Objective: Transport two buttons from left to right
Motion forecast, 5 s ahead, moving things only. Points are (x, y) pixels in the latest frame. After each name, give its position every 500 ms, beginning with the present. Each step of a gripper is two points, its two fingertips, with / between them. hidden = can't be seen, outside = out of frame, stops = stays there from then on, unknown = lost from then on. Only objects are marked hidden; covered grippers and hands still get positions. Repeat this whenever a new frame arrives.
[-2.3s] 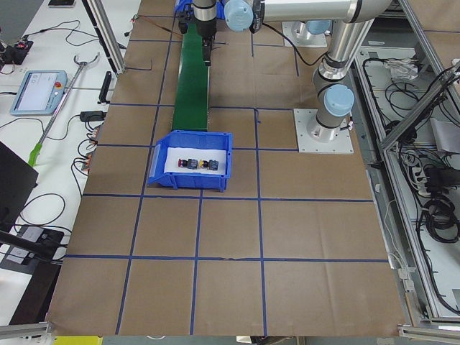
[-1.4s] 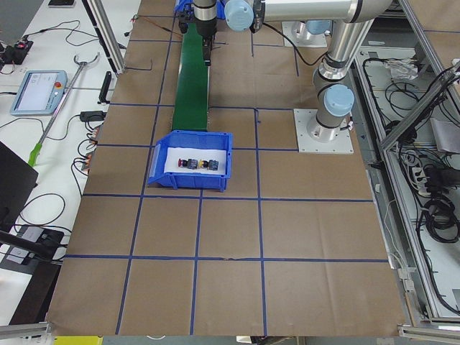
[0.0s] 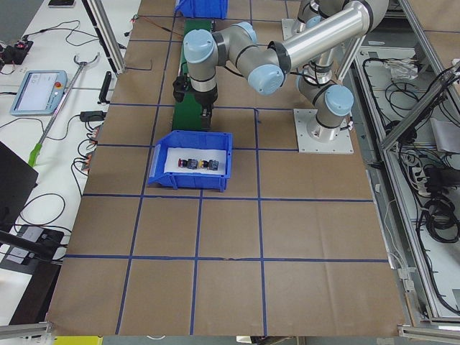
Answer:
yellow push button: (208, 165) (208, 165) (208, 165) (208, 165) (208, 165) (208, 165) (208, 164) (207, 159) (204, 149) (195, 131) (190, 116)
robot's left gripper: (208, 130)/(210, 110) (206, 144)/(208, 125) (204, 159)/(206, 141) (204, 167)/(206, 149) (207, 173)/(209, 155) (206, 173)/(208, 156) (206, 169)/(207, 161) (204, 166)/(204, 159) (202, 155)/(203, 147) (192, 140)/(193, 132) (186, 107)/(187, 100)

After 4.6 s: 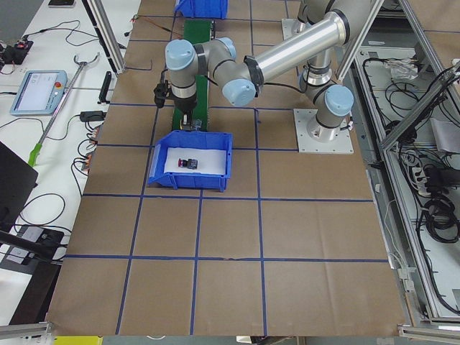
yellow push button: (191, 124) (190, 113) (189, 101) (189, 99) (189, 101) (189, 102) hidden hidden hidden hidden (190, 85)
robot's left gripper: (189, 130)/(190, 123) (187, 101)/(188, 94) (189, 99)/(189, 93) (188, 110)/(188, 104) (184, 108)/(184, 98) (184, 95)/(186, 81) (184, 94)/(185, 79) (185, 127)/(187, 109) (188, 150)/(191, 131) (185, 160)/(188, 140) (185, 168)/(188, 150)

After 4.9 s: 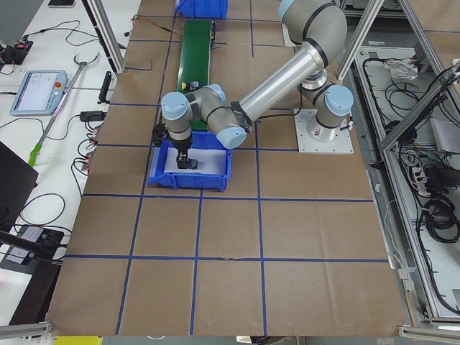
yellow push button: (190, 86) (190, 83) (191, 80) (191, 77) (191, 75) (191, 72) (191, 69) (192, 67) (192, 64) hidden hidden
red push button: (188, 164) (188, 164) (188, 164) (188, 163) (187, 160) (184, 155) (183, 140) (183, 119) (183, 98) (186, 99) (189, 103)
robot's left gripper: (185, 167)/(187, 149) (189, 174)/(191, 156) (185, 173)/(188, 156) (184, 169)/(186, 157) (185, 167)/(186, 159) (181, 163)/(182, 155) (181, 146)/(182, 138) (179, 129)/(180, 121) (179, 103)/(181, 96) (185, 95)/(186, 89) (188, 108)/(189, 101)

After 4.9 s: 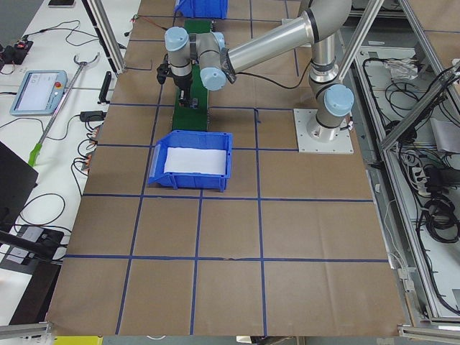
red push button: (189, 103) (190, 106) (191, 108) (191, 108) (192, 105) (192, 101) (192, 98) (193, 95) (193, 91) (193, 88) (193, 85)
robot's left gripper: (187, 106)/(188, 100) (190, 112)/(192, 106) (188, 113)/(189, 105) (178, 110)/(180, 95) (179, 88)/(180, 72) (193, 62)/(194, 46) (203, 62)/(205, 47) stops
robot's right gripper: outside outside outside (213, 3)/outside (200, 16)/(200, 6) (194, 25)/(194, 16) (195, 30)/(195, 21) (195, 33)/(196, 24) (197, 37)/(197, 28) (198, 42)/(198, 35) (195, 34)/(195, 30)

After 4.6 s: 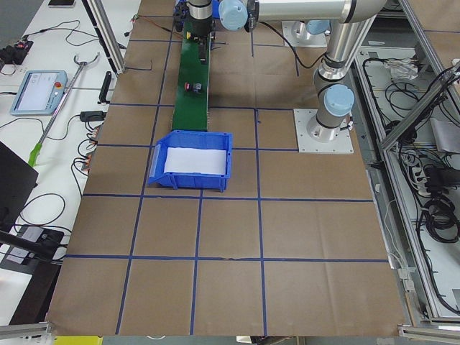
red push button: (193, 87) (193, 84) (193, 81) (194, 78) (194, 74) (194, 71) (194, 68) (195, 65) (195, 62) (196, 59) (196, 56)
robot's right gripper: (198, 41)/(198, 36) (192, 27)/(193, 23) outside outside outside (213, 2)/outside (213, 3)/outside (212, 1)/outside outside outside outside

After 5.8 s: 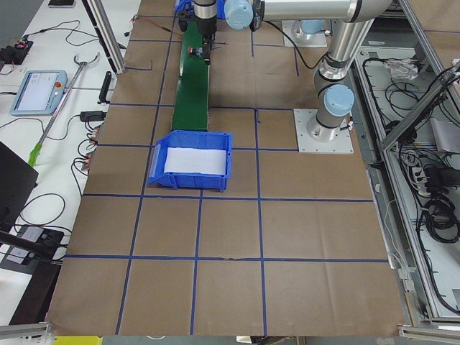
red push button: (196, 51) (196, 48) (197, 45) (197, 43) (197, 40) (197, 38) (197, 35) hidden hidden hidden hidden
robot's right gripper: outside outside (212, 9)/outside (206, 21)/(208, 11) (204, 24)/(207, 14) (203, 27)/(205, 18) (199, 33)/(202, 25) (200, 39)/(202, 30) (201, 36)/(202, 32) (196, 14)/(197, 10) outside

